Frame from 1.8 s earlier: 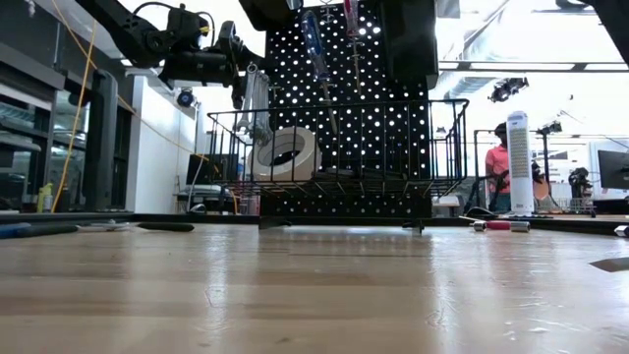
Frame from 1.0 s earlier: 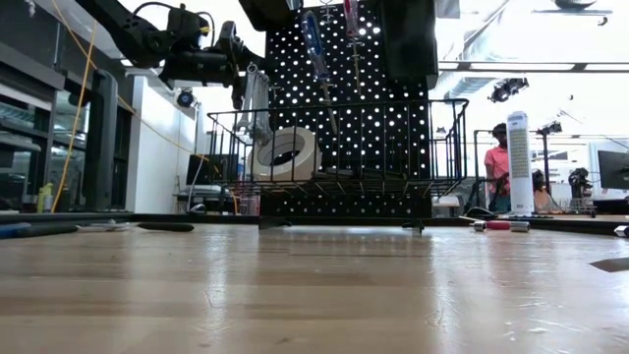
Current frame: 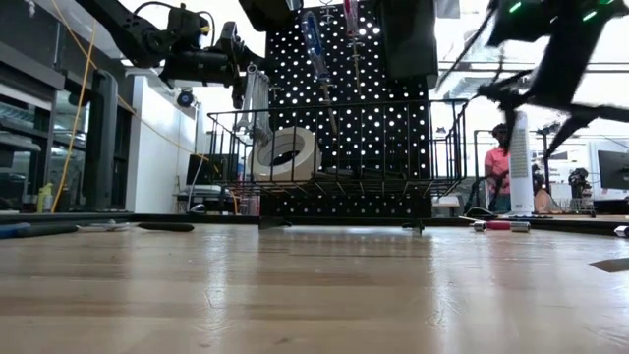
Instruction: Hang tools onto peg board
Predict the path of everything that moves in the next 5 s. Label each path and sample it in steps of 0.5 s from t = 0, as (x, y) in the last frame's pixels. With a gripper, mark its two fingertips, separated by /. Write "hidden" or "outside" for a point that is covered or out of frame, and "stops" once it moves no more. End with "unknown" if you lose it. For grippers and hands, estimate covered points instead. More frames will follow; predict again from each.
small chrome socket: (479, 226) (479, 226) (479, 226) (482, 226) (499, 209) (499, 120) hidden hidden hidden hidden hidden
robot's right gripper: (504, 168)/(535, 176) (472, 214)/(499, 220) (460, 226)/(482, 230) (473, 248)/(491, 246) (489, 241)/(492, 241) (499, 156)/(503, 157) outside outside outside outside outside

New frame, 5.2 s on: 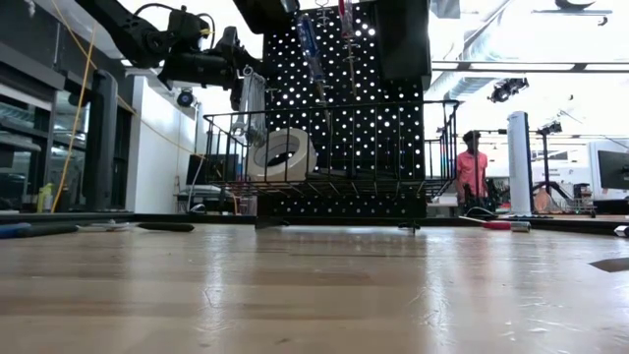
chrome socket: (520, 227) (520, 227) (520, 227) (520, 227) (521, 227) (524, 208) (529, 176) (534, 150) hidden hidden hidden
robot's right gripper: outside (563, 140)/(605, 142) (509, 182)/(535, 187) (504, 212)/(529, 213) (517, 227)/(533, 224) (506, 244)/(520, 241) (532, 236)/(534, 235) (512, 142)/(516, 142) outside outside outside

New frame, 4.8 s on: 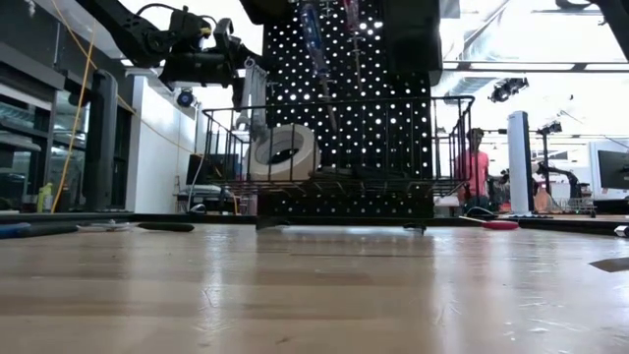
chrome socket: (622, 231) (622, 231) (622, 231) (622, 231) (622, 231) (622, 231) (622, 231) (622, 231) (581, 232) (540, 233) (499, 234)
large blue and black screwdriver: (617, 264) (617, 264) (617, 264) (617, 264) (617, 264) (616, 264) hidden hidden hidden hidden (621, 239)
robot's right gripper: outside outside outside outside outside outside outside outside outside (601, 253)/(601, 253) outside

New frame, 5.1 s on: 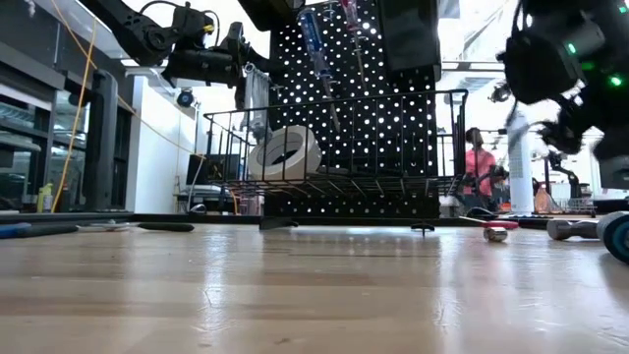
black pegboard stand with wire basket: (349, 108) (350, 108) (351, 108) (348, 109) (345, 111) (341, 113) (328, 117) stops
chrome socket: (495, 234) (480, 233) (481, 233) (486, 233) stops
large blue and black screwdriver: (622, 239) (625, 237) (625, 237) (610, 240) (601, 242) stops
claw hammer: (594, 230) (594, 230) (594, 230) (589, 229) (582, 229) (574, 229) (556, 229) stops
robot's left gripper: (283, 83)/(284, 70) (284, 81)/(284, 69) (284, 81)/(284, 69) (283, 82)/(284, 71) (283, 83)/(284, 72) (282, 83)/(284, 73) (271, 89)/(274, 80) stops
robot's right gripper: outside outside outside outside outside outside (593, 239)/(593, 239) (613, 219)/(613, 219) outside (587, 235)/(587, 235) (627, 249)/(627, 249)

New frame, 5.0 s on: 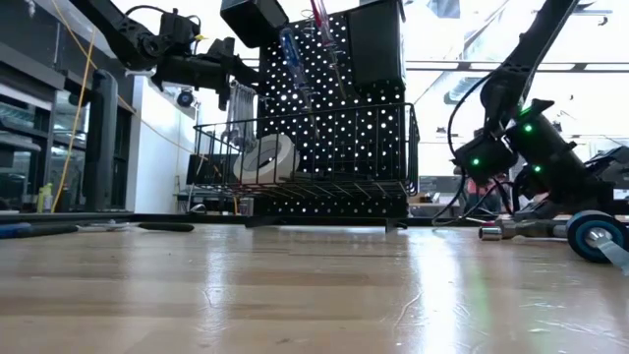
robot's right gripper: (627, 249)/(627, 249) (627, 246)/(627, 246) (616, 233)/(616, 233) (626, 232)/(626, 232) (547, 225)/(547, 225) outside (625, 230)/(625, 230) outside outside outside outside

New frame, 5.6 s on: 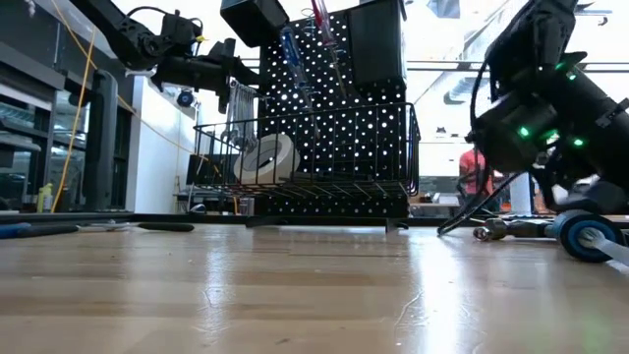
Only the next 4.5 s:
large blue and black screwdriver: (594, 241) (578, 242) (563, 243) (558, 241) (555, 240) (552, 238) (534, 241) (523, 241) (511, 244) (501, 244)
claw hammer: (545, 229) (543, 230) (541, 231) (536, 230) (531, 228) (526, 226) (518, 220) (511, 221) (511, 213) (521, 169)
robot's right gripper: outside outside outside outside outside outside outside outside outside (600, 199)/(606, 202)

